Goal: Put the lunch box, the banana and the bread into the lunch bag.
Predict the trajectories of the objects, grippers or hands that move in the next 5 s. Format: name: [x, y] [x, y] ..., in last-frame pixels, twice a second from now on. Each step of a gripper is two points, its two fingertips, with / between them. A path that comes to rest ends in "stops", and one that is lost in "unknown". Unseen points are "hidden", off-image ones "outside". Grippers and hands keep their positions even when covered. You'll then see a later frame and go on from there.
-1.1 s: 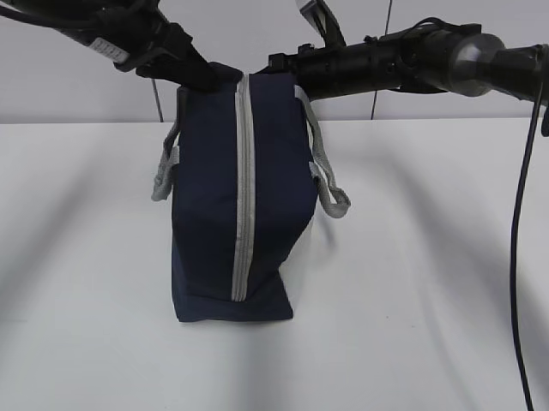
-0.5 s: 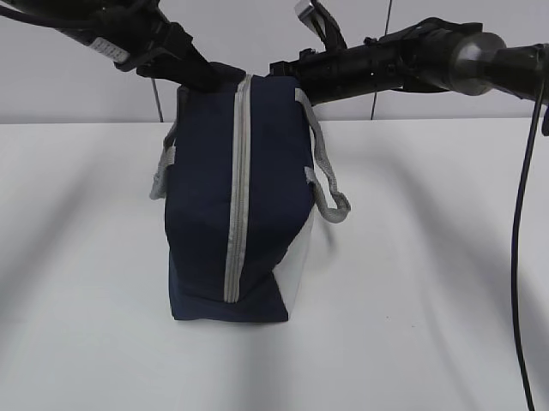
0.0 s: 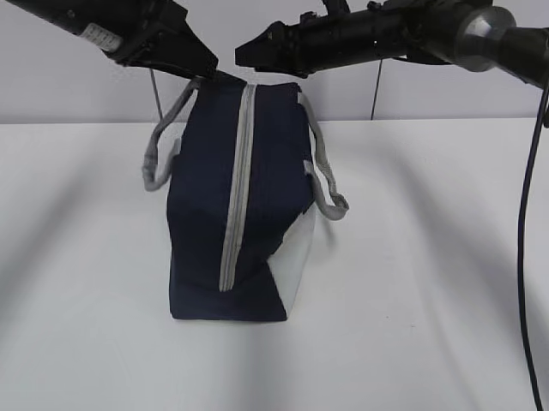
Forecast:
robot's left gripper: [199, 71]/[214, 69] [144, 76]/[172, 66] [90, 57]/[120, 49] [14, 73]/[48, 67] outside outside outside stops
robot's right gripper: [247, 58]/[262, 62] [244, 17]/[264, 23] outside outside [348, 6]/[380, 9] [380, 44]/[414, 44] [415, 58]/[453, 57] [454, 135]/[494, 130] [475, 172]/[517, 162] [503, 203]/[547, 192] [514, 194]/outside

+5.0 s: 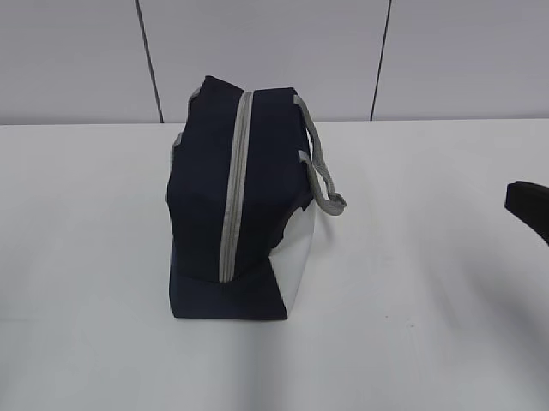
robot's right gripper: [510, 197]/outside [543, 219]/outside outside outside outside stops

